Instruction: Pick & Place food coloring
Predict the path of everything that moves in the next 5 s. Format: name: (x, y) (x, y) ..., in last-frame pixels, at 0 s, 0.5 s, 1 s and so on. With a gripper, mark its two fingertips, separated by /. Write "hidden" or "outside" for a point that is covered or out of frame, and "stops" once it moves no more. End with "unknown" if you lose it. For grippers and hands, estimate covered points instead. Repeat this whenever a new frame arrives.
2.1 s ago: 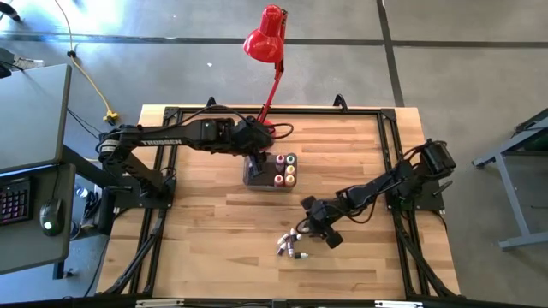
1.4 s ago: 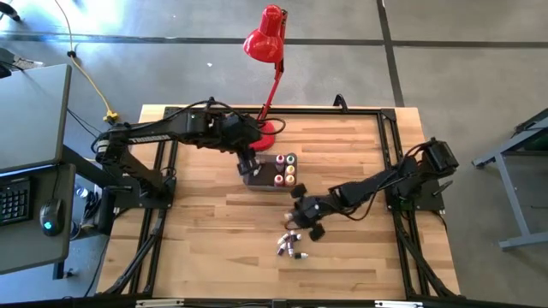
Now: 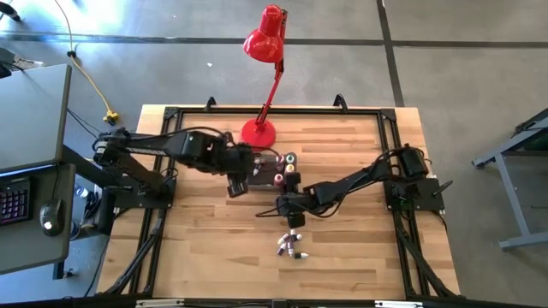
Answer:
robot's left gripper: (243, 160)/(246, 170) (242, 164)/(246, 175) (240, 163)/(244, 174) (239, 163)/(242, 174) (239, 164)/(242, 175) (219, 169)/(222, 179) (248, 215)/(253, 224) (267, 206)/(272, 213) (274, 194)/(279, 201) stops
robot's right gripper: (282, 203)/(282, 193) (282, 201)/(281, 191) (284, 201)/(282, 193) (286, 203)/(285, 194) (280, 199)/(278, 191) (313, 178)/(311, 170) (317, 191)/(319, 183) (313, 193)/(314, 185) (312, 193)/(313, 185) (311, 195)/(312, 187) (311, 198)/(312, 190)

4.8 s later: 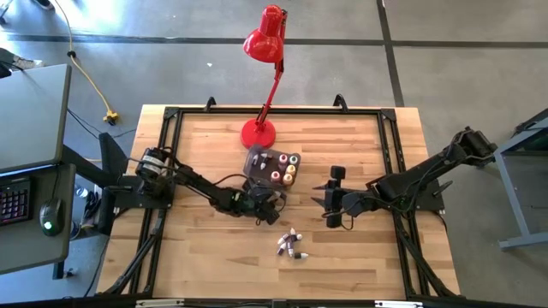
small blue food coloring bottle: (279, 196) (281, 196) (286, 198) (298, 201) (300, 198) (299, 195) (299, 193) (298, 194) hidden hidden hidden
robot's left gripper: (272, 191)/(278, 198) (276, 189)/(281, 196) (283, 194)/(288, 201) (290, 200)/(293, 208) (294, 200)/(297, 209) (279, 169)/(281, 180) (271, 150)/(275, 161) (271, 148)/(274, 159) (268, 126)/(271, 136) (252, 104)/(258, 113) (252, 106)/(258, 116)
robot's right gripper: (311, 197)/(312, 190) (311, 198)/(312, 190) (311, 198)/(312, 190) (312, 200)/(312, 192) (309, 197)/(309, 188) (300, 207)/(299, 194) (295, 197)/(298, 187) (300, 199)/(302, 192) (300, 202)/(301, 198) (264, 175)/(265, 170) (266, 155)/(266, 150)

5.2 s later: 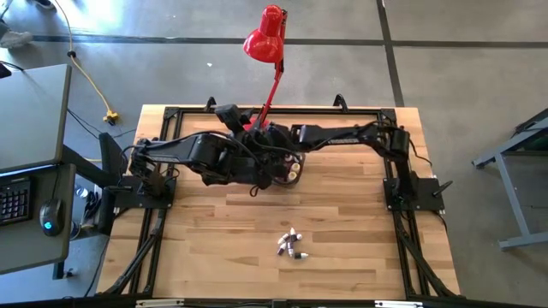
small dark food coloring bottle: (295, 238) (295, 238) (295, 238) (295, 238) (295, 237) (290, 215) (283, 188) (275, 161) (271, 156) stops
robot's left gripper: (253, 107)/(259, 118) (252, 110)/(258, 120) (232, 166)/(234, 173) (269, 226)/(269, 232) (271, 228)/(272, 234) (271, 221)/(272, 228) (266, 222)/(267, 228) (265, 221)/(267, 228) (265, 221)/(266, 228) (269, 226)/(269, 233) (273, 235)/(272, 244)
robot's right gripper: (268, 158)/(269, 152) (273, 165)/(272, 155) (311, 207)/(309, 198) (302, 246)/(299, 233) (294, 243)/(292, 230) (292, 237)/(291, 233) (264, 179)/(264, 175) (268, 158)/(269, 154) (269, 160)/(270, 151) (275, 173)/(274, 164) (289, 169)/(289, 157)

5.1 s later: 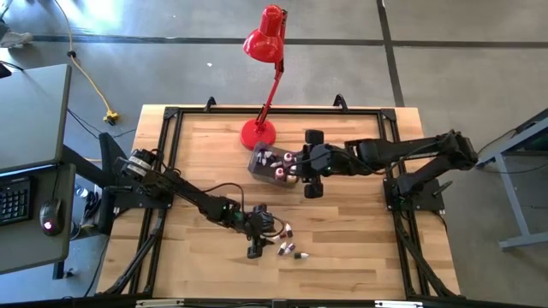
small red food coloring bottle: (289, 230) (289, 230) (295, 230) (299, 229) stops
robot's left gripper: (275, 234)/(274, 245) (279, 225)/(279, 237) (279, 227)/(279, 231) (281, 220)/(281, 220) (280, 220)/(280, 226) (282, 218)/(283, 225) (285, 212)/(286, 219) stops
robot's right gripper: (291, 169)/(292, 157) (297, 168)/(297, 157) (301, 169)/(301, 160) (316, 175)/(317, 167) (364, 237)/(364, 229) (379, 264)/(379, 264) (388, 265)/(388, 265) (398, 272)/(398, 272) (397, 273)/(397, 273) (378, 265)/(378, 265) (372, 257)/(372, 257)

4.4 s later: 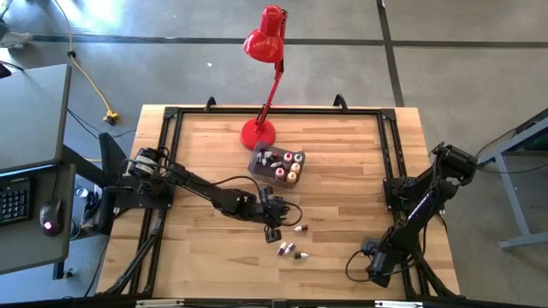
robot's left gripper: (285, 212)/(286, 219) (285, 212)/(286, 219) (284, 212)/(285, 219) (284, 212)/(285, 219) (284, 212)/(285, 219) (284, 212)/(285, 219) (284, 213)/(285, 220) (284, 214)/(285, 221) (279, 199)/(281, 206) (260, 148)/(263, 155) (246, 121)/(250, 130)
robot's right gripper: (385, 268)/(385, 268) (366, 255)/(366, 254) (388, 271)/(388, 271) (391, 285)/(391, 285) (378, 279)/(378, 279) (367, 253)/(367, 253) (372, 264)/(373, 257) (378, 268)/(380, 257) (380, 263)/(380, 259) (337, 241)/(338, 238) (280, 170)/(280, 166)

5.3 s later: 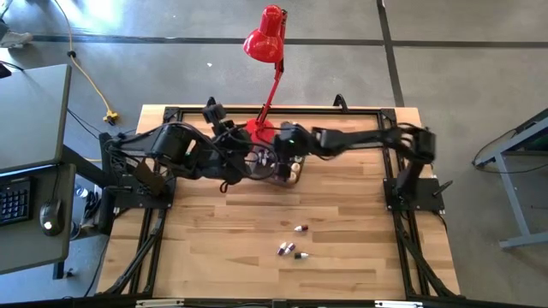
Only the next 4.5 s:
small red food coloring bottle: (301, 228) (301, 228) (301, 228) (301, 228) (301, 228) (299, 223) (292, 211) (286, 198) (277, 185) (267, 172)
small maroon food coloring bottle: (256, 161) (258, 162) (265, 169) stops
robot's left gripper: (247, 123)/(250, 132) (248, 127)/(251, 136) (248, 170)/(249, 178) (278, 230)/(280, 237) (271, 232)/(273, 238) (270, 235)/(272, 240) (266, 233)/(268, 239) (260, 235)/(262, 241) (236, 207)/(239, 214) (234, 198)/(237, 205)
robot's right gripper: (267, 154)/(268, 150) (267, 160)/(267, 151) (301, 159)/(301, 149) (324, 202)/(323, 193) (313, 223)/(311, 214) (300, 238)/(298, 227) (302, 232)/(301, 225) (292, 221)/(292, 217) (265, 155)/(266, 150) (261, 159)/(261, 153)

